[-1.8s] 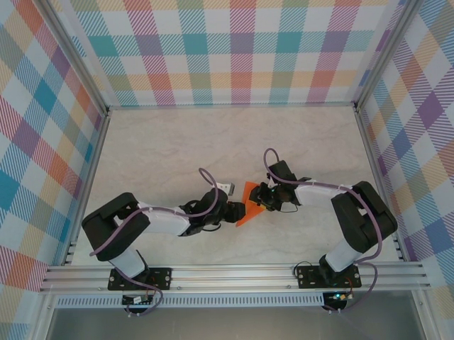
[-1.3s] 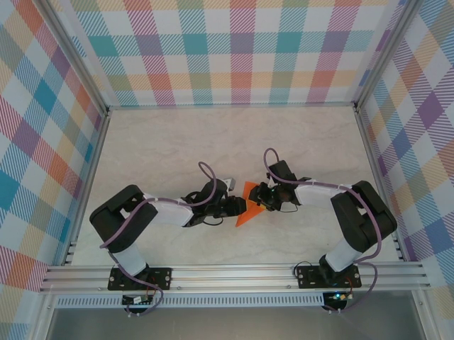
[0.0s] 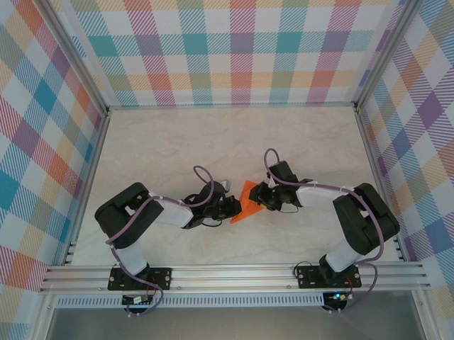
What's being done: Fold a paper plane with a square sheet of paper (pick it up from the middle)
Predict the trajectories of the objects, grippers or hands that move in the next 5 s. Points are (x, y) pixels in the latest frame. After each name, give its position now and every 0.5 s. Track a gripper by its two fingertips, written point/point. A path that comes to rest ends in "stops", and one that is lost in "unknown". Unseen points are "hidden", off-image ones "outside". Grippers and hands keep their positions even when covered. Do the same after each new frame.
robot's left gripper: (241, 207)/(241, 207) (241, 207)/(246, 206) (245, 207)/(248, 206) (246, 208)/(249, 207) (240, 203)/(244, 202) (237, 203)/(242, 202) (238, 202)/(242, 201) (241, 205)/(245, 205) (238, 205)/(242, 204) (237, 204)/(242, 203) (237, 197)/(241, 196)

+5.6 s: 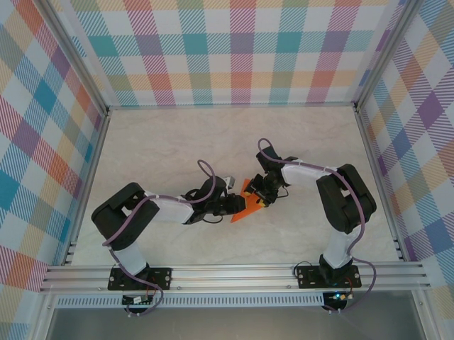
robot's right gripper: (249, 198)/(259, 205) (249, 198)/(259, 205) (249, 198)/(259, 205) (248, 198)/(259, 205) (248, 197)/(259, 205) (248, 197)/(259, 205) (249, 194)/(260, 201) (250, 193)/(257, 195) (249, 196)/(255, 198) stops

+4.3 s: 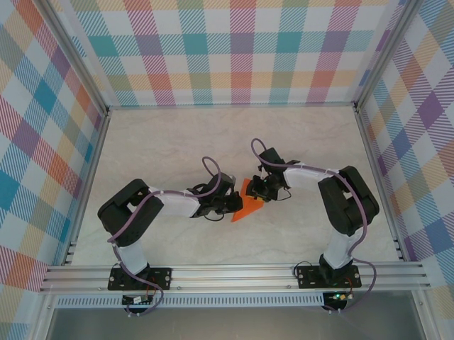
robot's left gripper: (240, 205)/(241, 205) (242, 200)/(244, 199) (245, 203)/(247, 202) (240, 209)/(242, 209) (237, 210)/(240, 209) (236, 211)/(239, 210) (236, 213)/(239, 212) (233, 216)/(237, 216) (232, 216)/(235, 216) (228, 219)/(232, 219) (233, 211)/(237, 210)

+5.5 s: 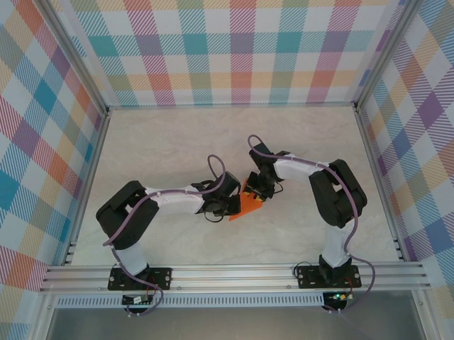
robot's right gripper: (249, 196)/(256, 200) (247, 193)/(255, 197) (249, 190)/(251, 191) (243, 199)/(243, 199) (242, 202)/(242, 202) (246, 195)/(246, 195) (257, 183)/(257, 183) (265, 174)/(265, 174) (245, 199)/(245, 199) (240, 203)/(240, 203) (253, 191)/(253, 191)

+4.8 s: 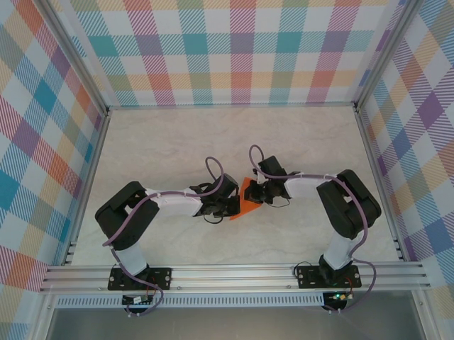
robot's left gripper: (237, 211)/(237, 211) (237, 211)/(237, 211) (237, 211)/(237, 211) (237, 211)/(237, 211) (242, 207)/(244, 206) (235, 214)/(238, 213) (227, 218)/(230, 218) (231, 216)/(231, 216) (233, 217)/(233, 217) (233, 217)/(233, 217) (232, 221)/(232, 221)
robot's right gripper: (245, 198)/(245, 198) (263, 183)/(263, 183) (255, 184)/(255, 184) (248, 198)/(248, 198) (248, 197)/(248, 197) (247, 197)/(247, 197) (246, 196)/(246, 196) (247, 196)/(247, 196) (244, 191)/(244, 191) (243, 198)/(243, 198) (243, 199)/(243, 199)

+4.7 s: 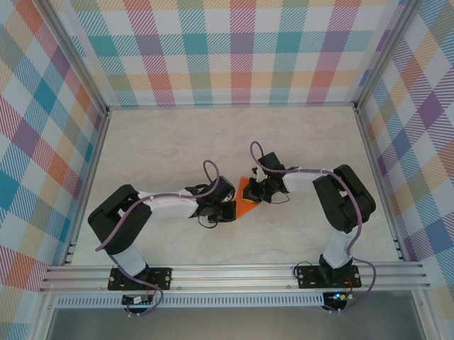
orange folded paper: (246, 197) (245, 200) (244, 201) (244, 201) (244, 201) (244, 200) (241, 185) (239, 177) (238, 177) (238, 178) (234, 180)
robot's left gripper: (233, 218)/(233, 218) (228, 226)/(229, 226) (224, 209)/(230, 209) (227, 207)/(235, 205) (226, 209)/(231, 208) (225, 208)/(230, 207) (215, 198)/(228, 191) (224, 192)/(233, 183) (228, 188)/(232, 183) (229, 186)/(230, 185) (227, 185)/(228, 185)
robot's right gripper: (243, 198)/(243, 198) (244, 196)/(244, 196) (248, 187)/(256, 191) (244, 192)/(252, 197) (242, 195)/(248, 198) (241, 195)/(241, 195) (239, 180)/(239, 180) (236, 171)/(236, 171) (235, 170)/(235, 170) (236, 172)/(236, 172) (237, 171)/(241, 175)

